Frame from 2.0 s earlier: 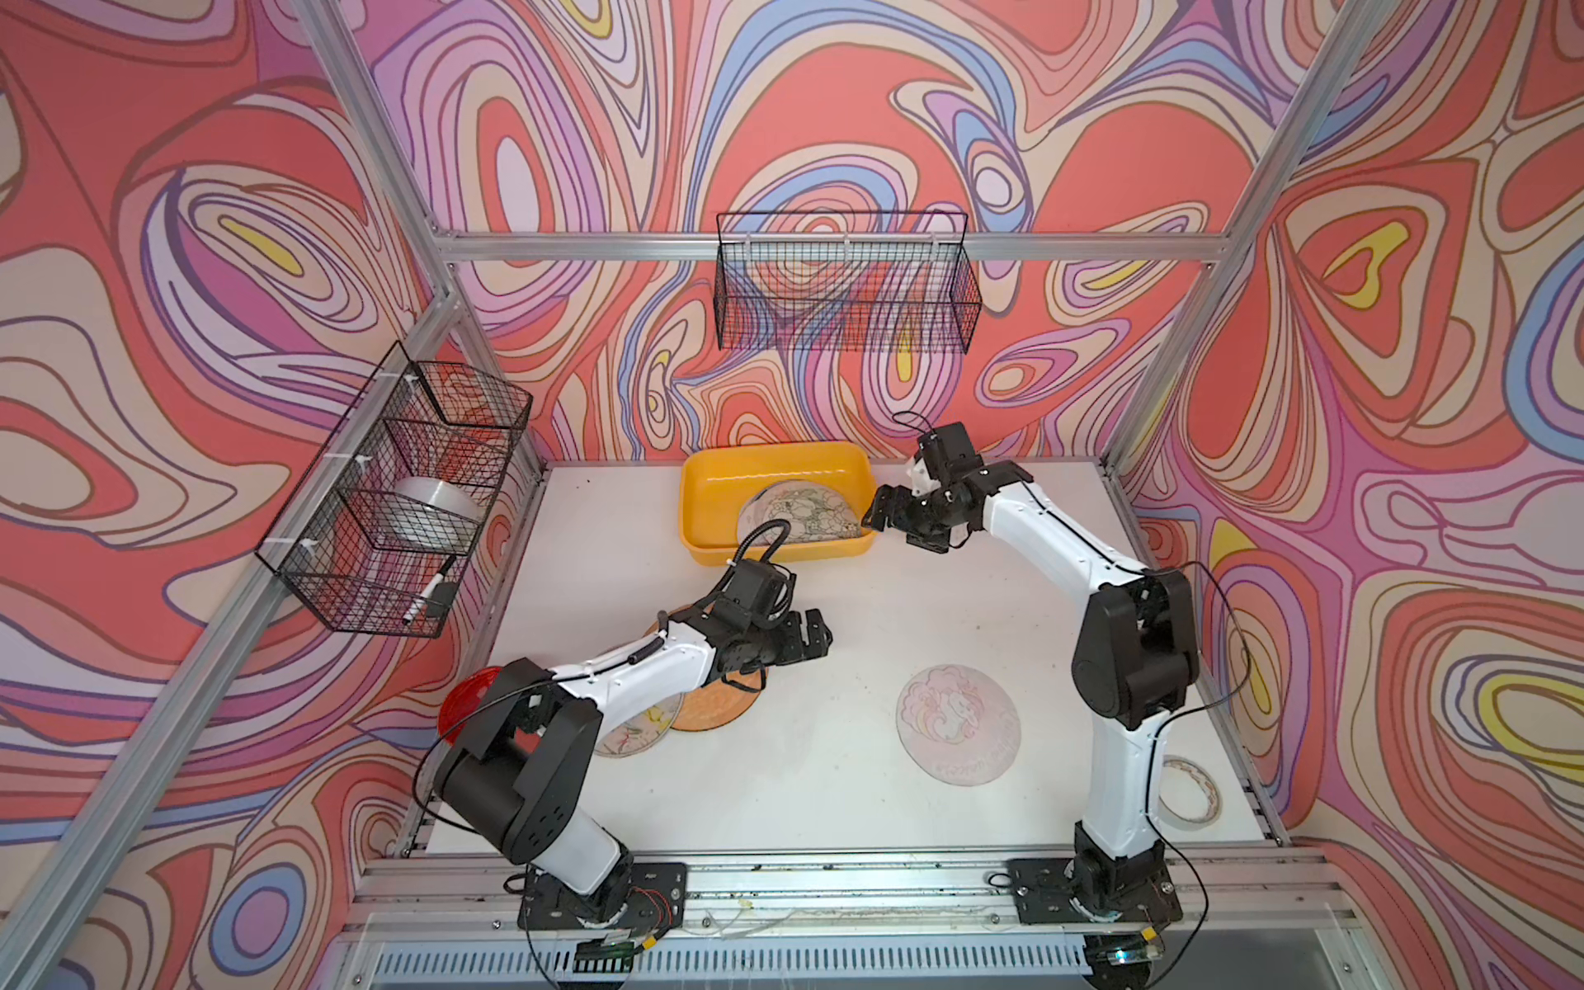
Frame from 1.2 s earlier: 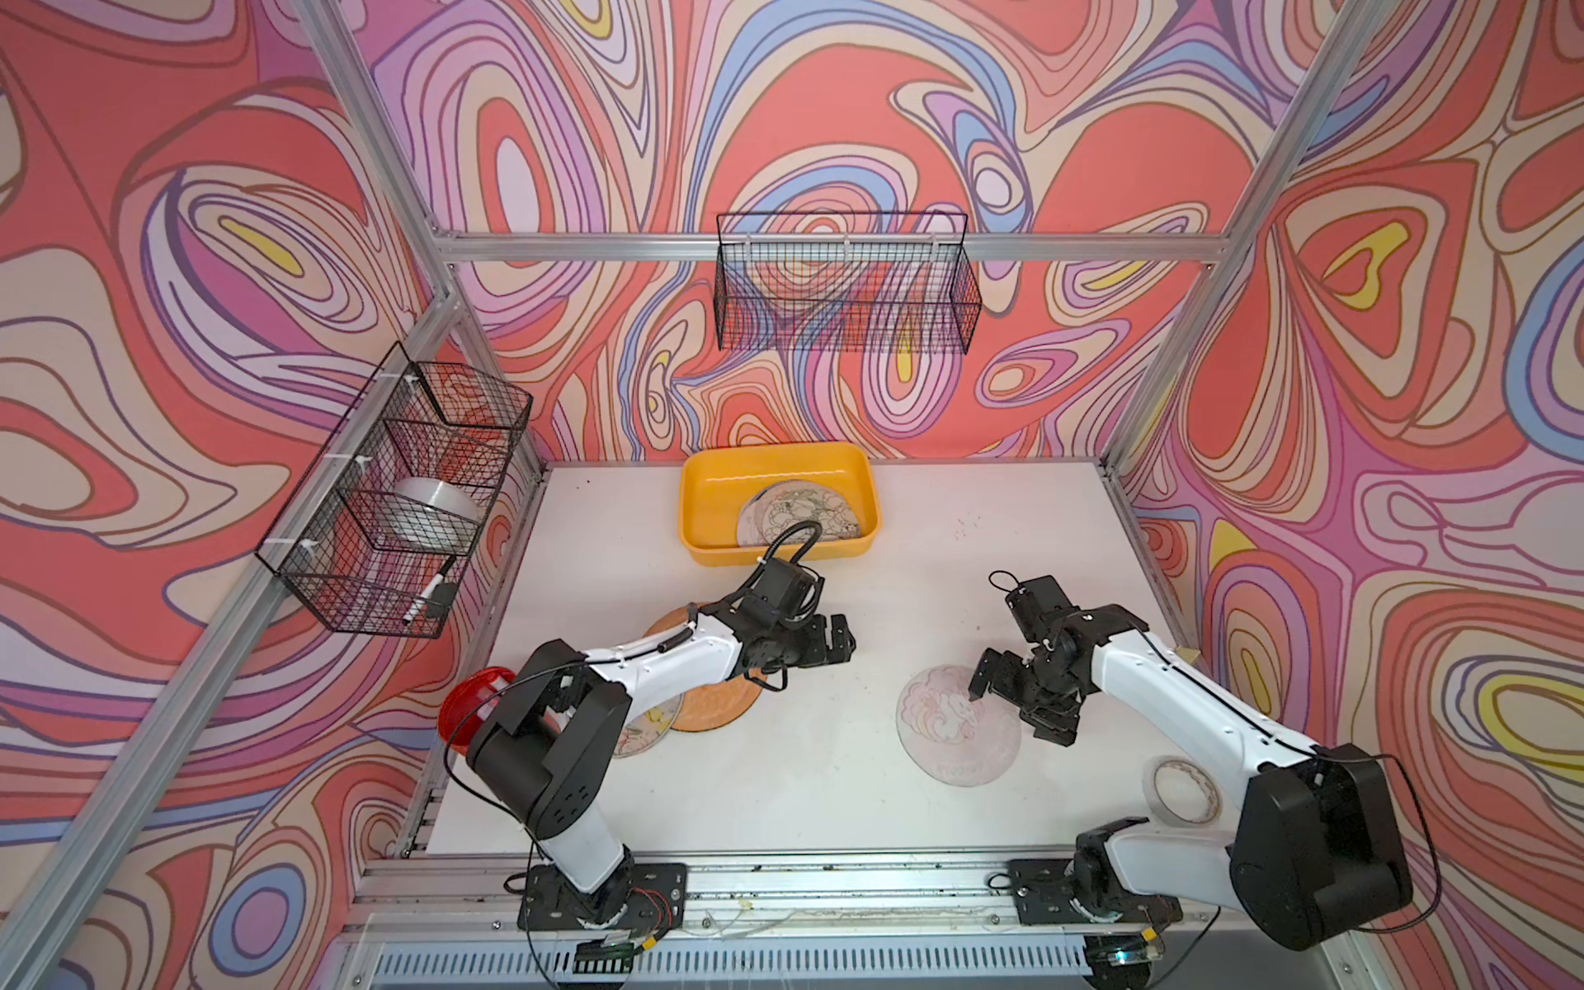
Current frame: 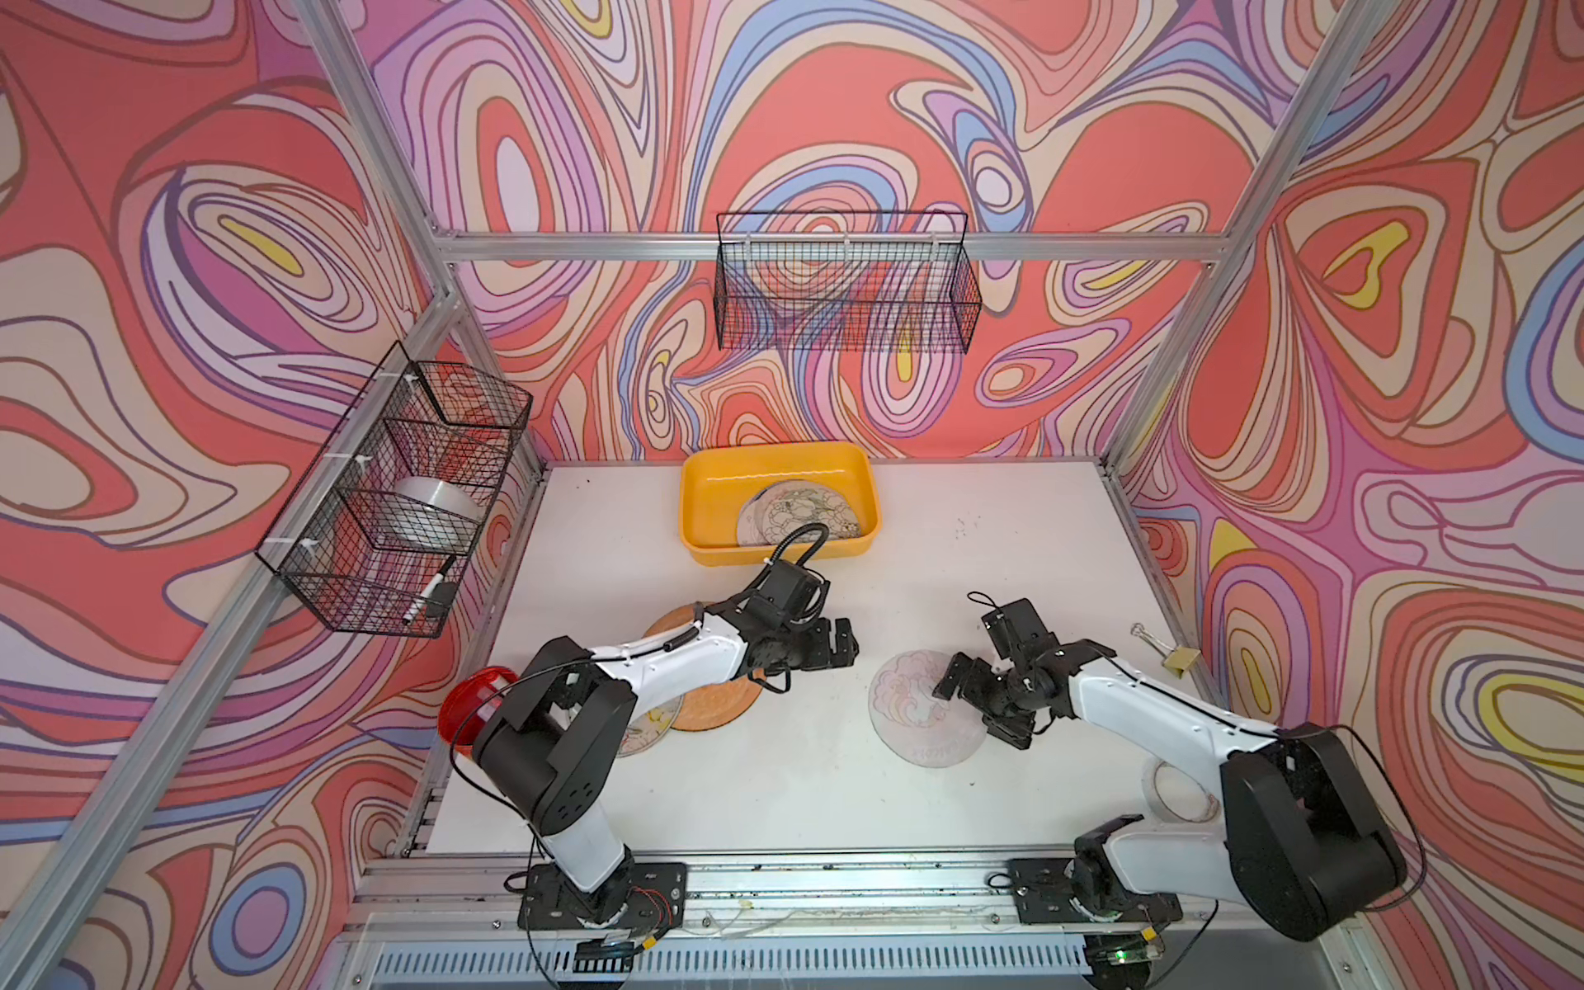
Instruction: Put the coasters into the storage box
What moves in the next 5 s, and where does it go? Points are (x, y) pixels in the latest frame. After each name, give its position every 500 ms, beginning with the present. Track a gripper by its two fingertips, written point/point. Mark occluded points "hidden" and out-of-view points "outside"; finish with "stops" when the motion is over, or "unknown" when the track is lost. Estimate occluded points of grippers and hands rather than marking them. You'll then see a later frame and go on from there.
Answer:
pale pink round coaster: (931, 708) (865, 683) (854, 681) (854, 681) (852, 681) (851, 669) (845, 592) (816, 517) (770, 495) (759, 491) (780, 507)
robot's left gripper: (803, 658)/(857, 650) (795, 663)/(851, 657) (788, 679)/(826, 678) (794, 676)/(826, 676) (794, 677)/(825, 676) (788, 679)/(832, 677) (776, 673)/(827, 667) (762, 678)/(816, 669) (744, 681)/(800, 670) (743, 682)/(799, 670) (730, 681)/(787, 667)
robot's right gripper: (935, 693)/(987, 730) (865, 666)/(916, 691) (878, 677)/(922, 690) (881, 676)/(909, 685) (891, 681)/(897, 683) (891, 665)/(893, 666) (872, 576)/(874, 577) (828, 506)/(830, 507) (781, 482)/(783, 483) (792, 490)/(793, 490) (819, 498)/(851, 509)

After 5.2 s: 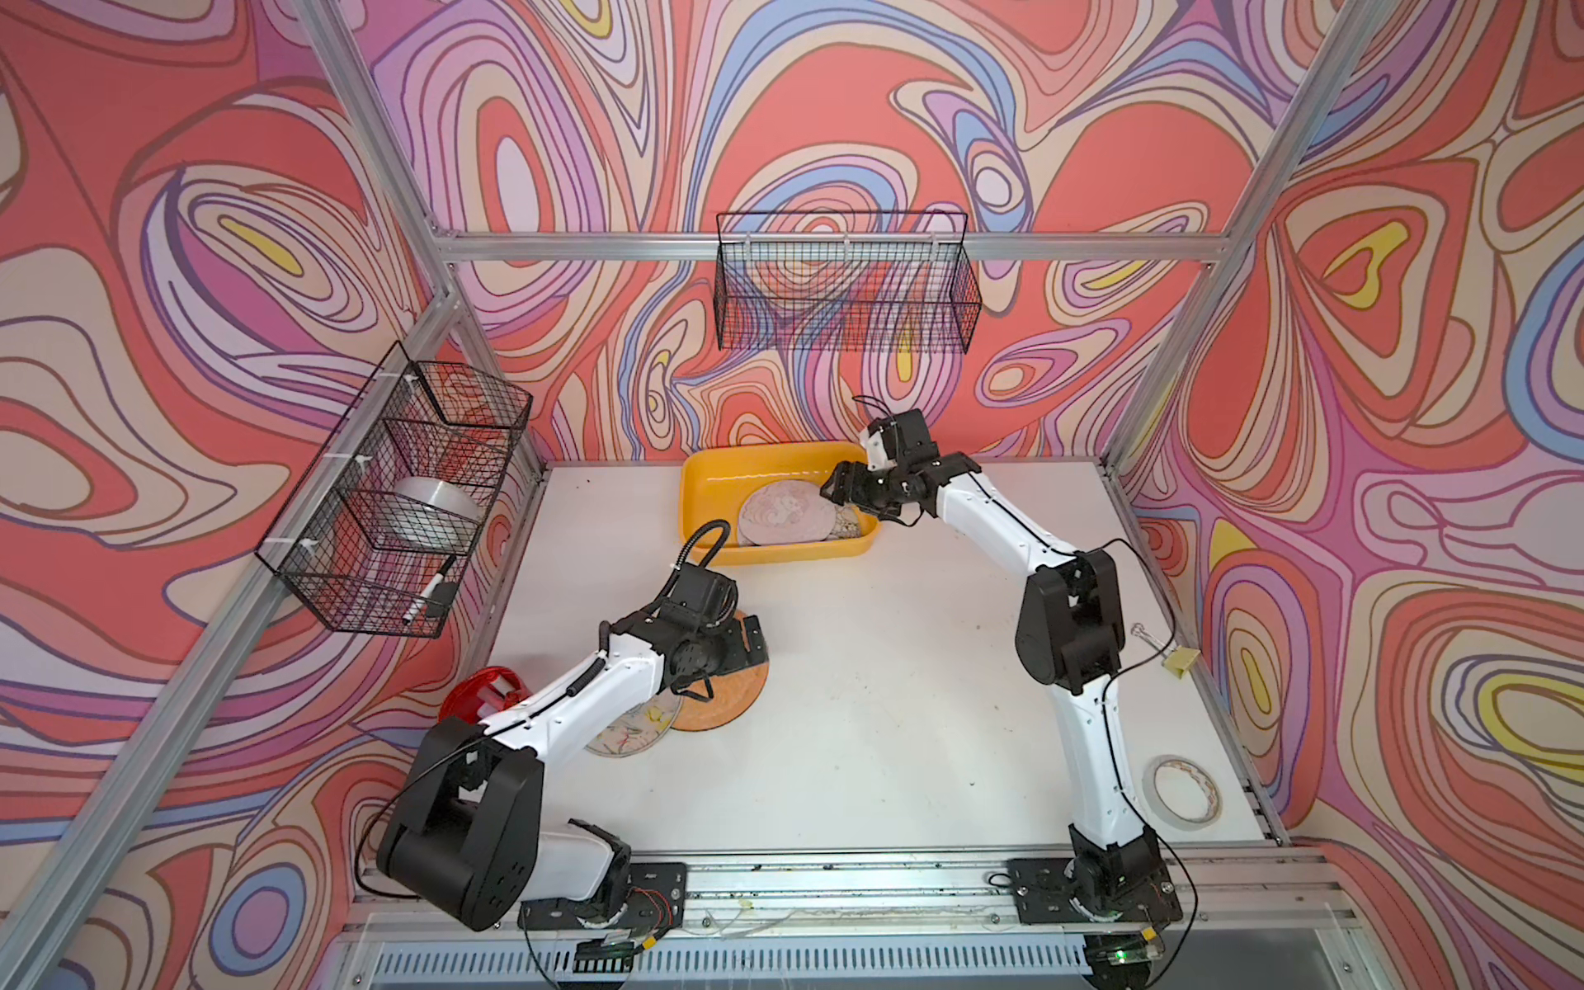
orange round coaster: (705, 666) (705, 666) (705, 666) (720, 695) (733, 719) (733, 727) (733, 728) (735, 726) (737, 719) (752, 675) (770, 621)
grey multicolour-patterned coaster: (624, 700) (624, 700) (624, 700) (636, 699) (646, 698) (646, 698) (646, 698) (646, 698) (648, 696) (656, 678) (666, 656)
robot's left gripper: (705, 664)/(761, 646) (640, 629)/(693, 603) (636, 632)/(688, 609) (663, 632)/(716, 612) (746, 649)/(800, 635) (741, 661)/(800, 647) (673, 755)/(737, 734) (655, 788)/(717, 760) (665, 759)/(725, 733) (692, 715)/(751, 701) (741, 681)/(798, 675)
robot's right gripper: (823, 491)/(857, 502) (826, 515)/(866, 526) (828, 517)/(869, 528) (830, 518)/(873, 529) (837, 531)/(881, 542) (845, 548)/(892, 559) (848, 555)/(897, 563) (848, 538)/(898, 545) (848, 538)/(898, 546) (848, 556)/(899, 564) (840, 573)/(890, 582)

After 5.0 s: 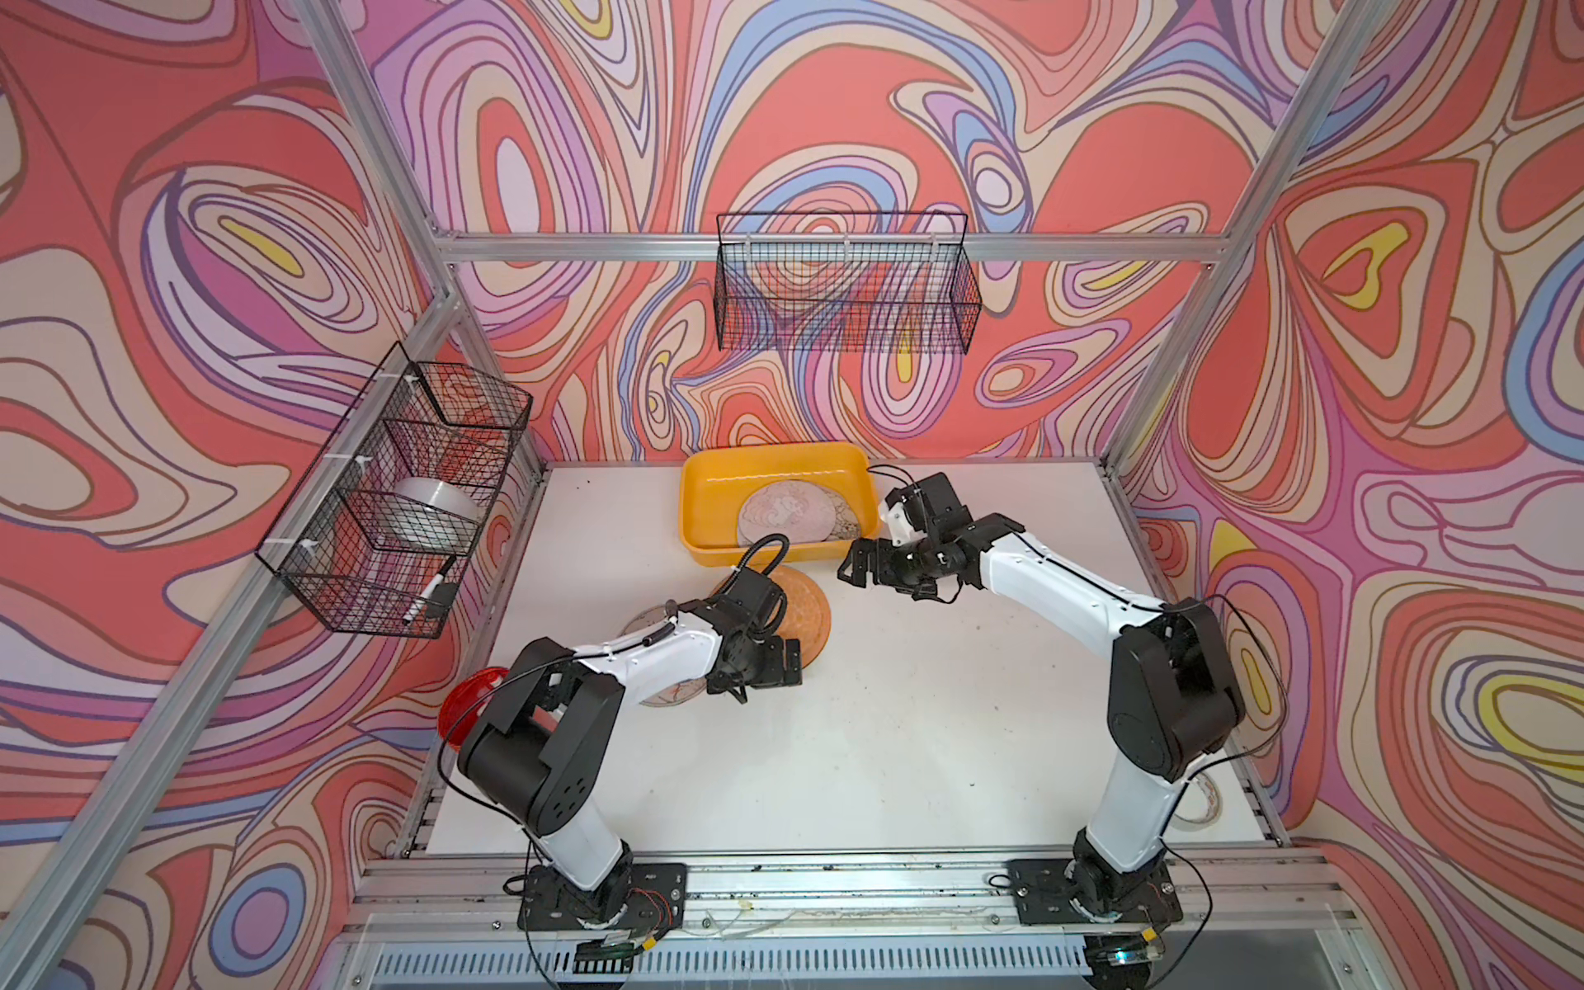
orange round coaster: (770, 621) (770, 621) (770, 621) (773, 623) (786, 633) (792, 639) (792, 639) (790, 646) (793, 635) (797, 568) (791, 505)
robot's left gripper: (741, 681)/(798, 675) (716, 623)/(773, 613) (696, 597)/(749, 591) (705, 597)/(754, 593) (731, 610)/(777, 605) (738, 615)/(781, 609) (737, 616)/(780, 610) (733, 624)/(784, 616) (723, 612)/(775, 597) (706, 629)/(760, 610) (700, 649)/(754, 629)
robot's right gripper: (840, 573)/(890, 582) (824, 590)/(872, 600) (814, 604)/(862, 617) (812, 613)/(860, 625) (824, 634)/(865, 645) (827, 640)/(854, 647) (840, 646)/(845, 647) (841, 645)/(845, 647) (843, 634)/(848, 635) (838, 568)/(843, 569) (830, 495)/(834, 496)

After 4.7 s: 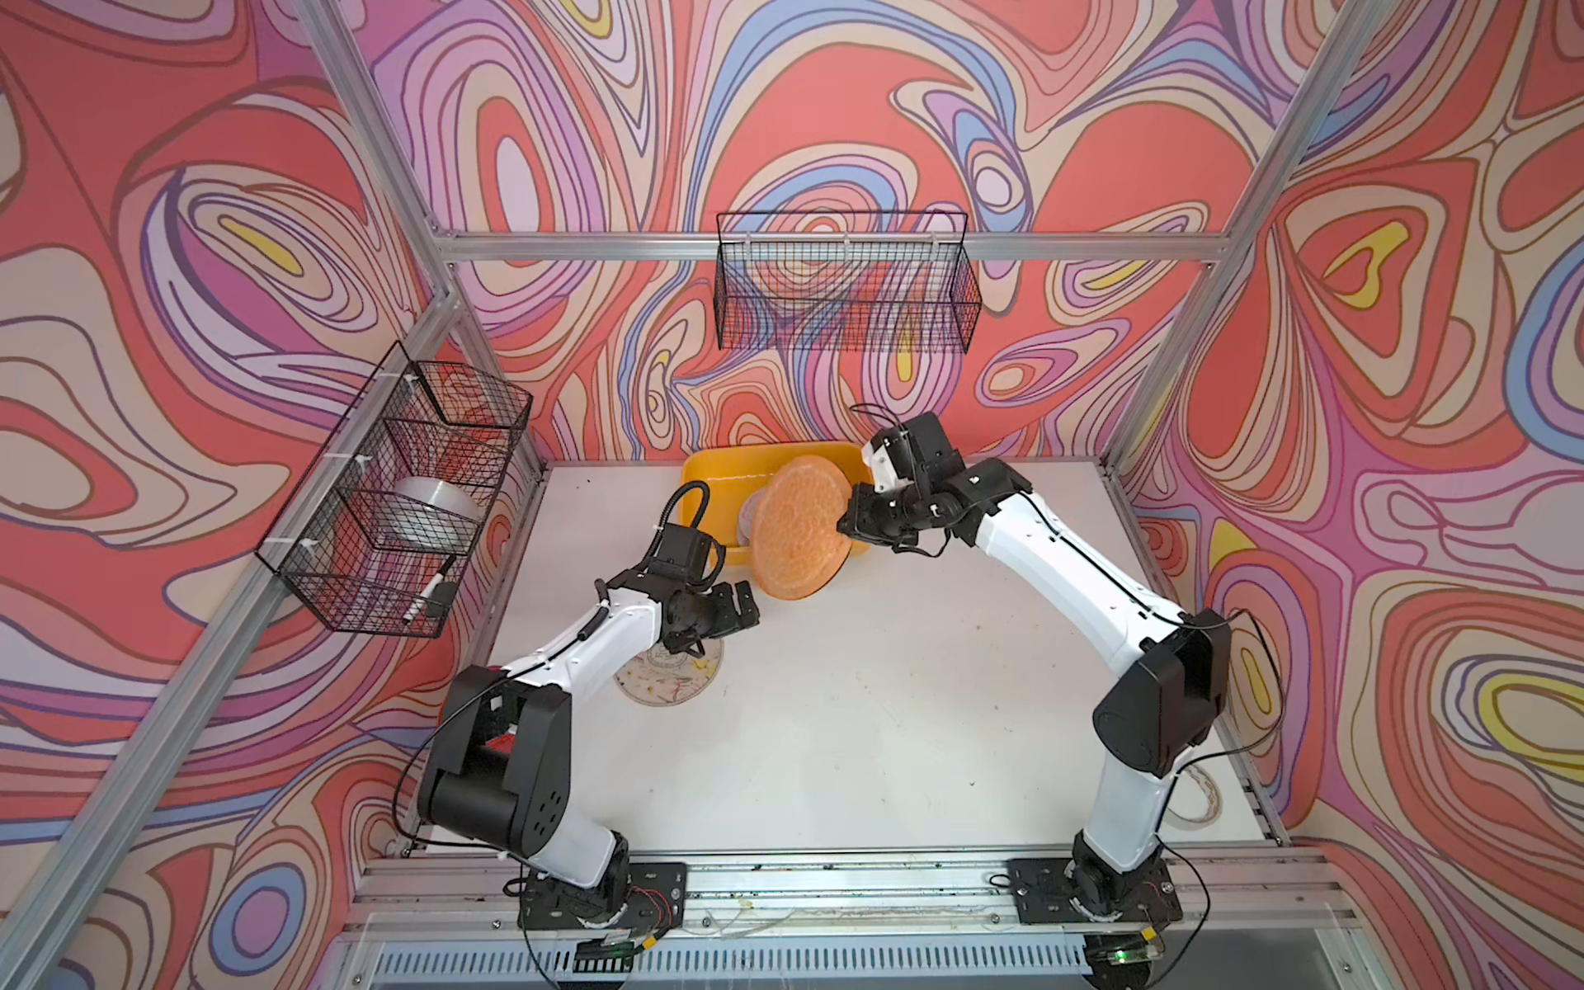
orange round coaster: (799, 527) (785, 490) stops
grey multicolour-patterned coaster: (666, 656) (666, 656) (666, 656) (666, 656) (666, 656) (666, 656) (666, 656) (692, 655) (756, 654) (812, 653) (812, 653)
robot's left gripper: (703, 633)/(757, 614) (699, 654)/(752, 634) (698, 655)/(752, 634) (674, 649)/(729, 626) (615, 634)/(670, 606) (607, 647)/(660, 621) (607, 649)/(659, 624) (629, 648)/(682, 624) (698, 658)/(753, 642) (757, 669)/(814, 660) (746, 674)/(802, 665)
robot's right gripper: (840, 526)/(845, 528) (824, 493)/(828, 494) (827, 500)/(831, 501) (822, 500)/(853, 515) (834, 500)/(872, 517) (834, 532)/(875, 546) (834, 527)/(876, 541) (834, 524)/(876, 538) (838, 545)/(881, 558) (837, 592)/(882, 604) (846, 641)/(890, 650)

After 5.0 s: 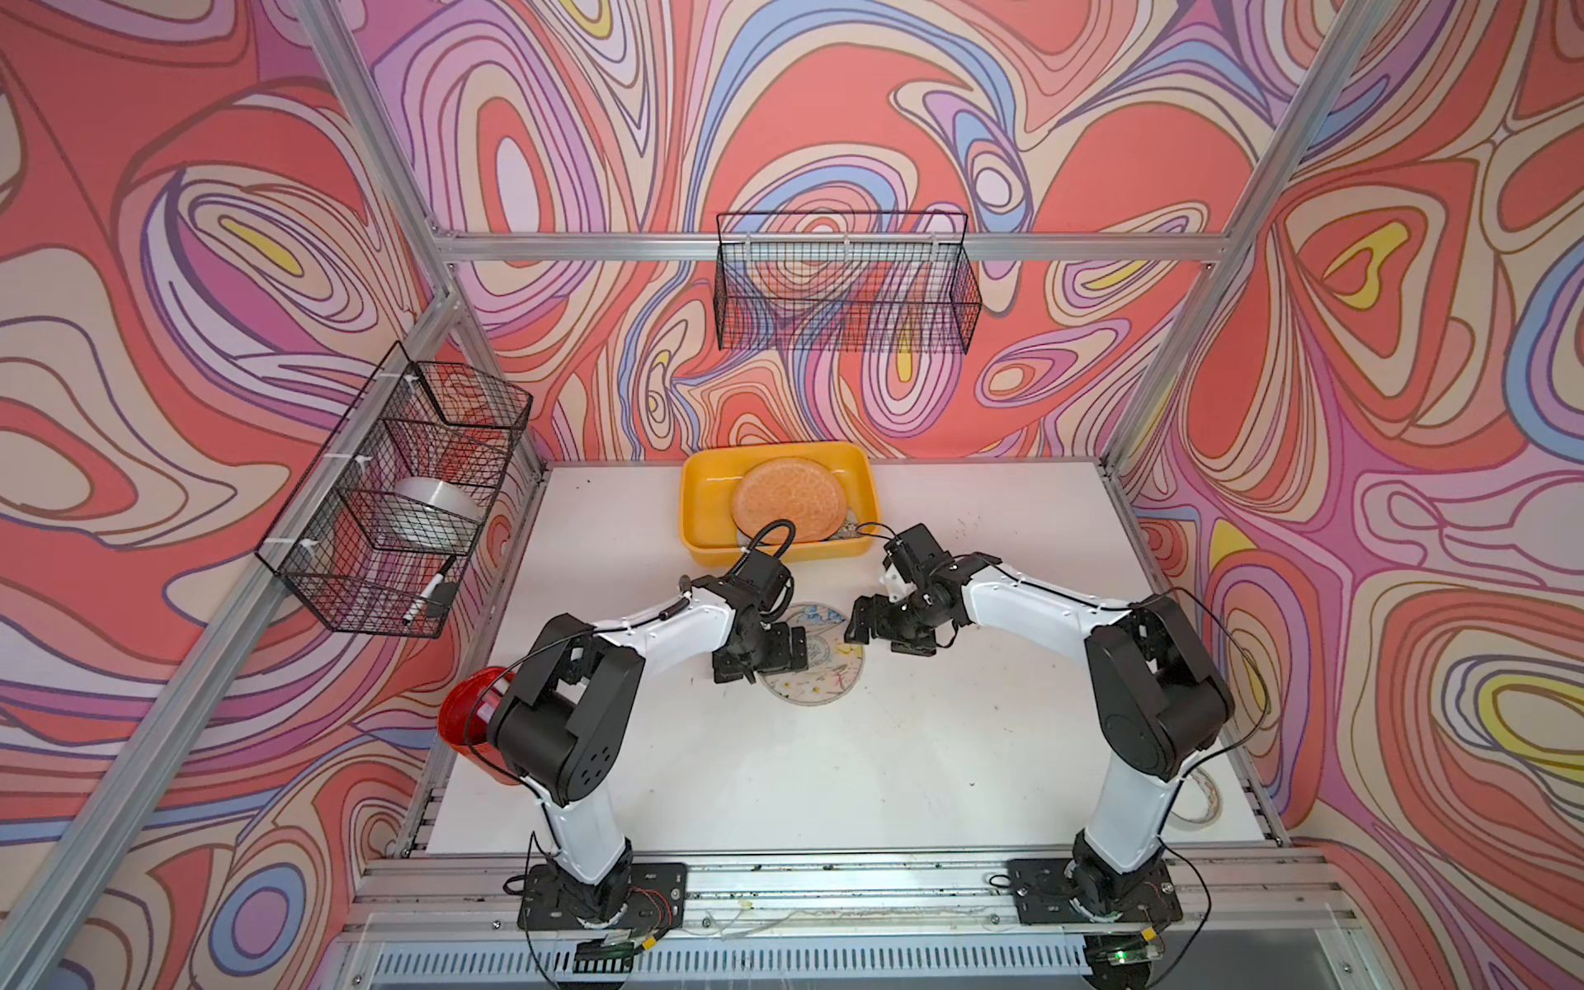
grey multicolour-patterned coaster: (812, 653) (812, 653) (809, 653) (805, 609) (767, 522) (770, 507) (792, 503) (798, 510) stops
robot's left gripper: (745, 674)/(802, 665) (758, 669)/(807, 661) (759, 669)/(808, 659) (730, 678)/(784, 660) (721, 669)/(776, 649) (715, 669)/(769, 650) (711, 669)/(766, 650) (667, 643)/(727, 626) (605, 628)/(668, 611) (592, 608)/(654, 597) (580, 606)/(641, 594)
robot's right gripper: (846, 639)/(891, 648) (830, 647)/(864, 653) (842, 654)/(846, 655) (832, 618)/(835, 619) (792, 509)/(794, 509) (779, 505)/(781, 506) (818, 504)/(828, 506) (821, 517)/(861, 524) (868, 542)/(919, 538) (953, 578)/(1011, 573) (982, 575)/(1039, 576)

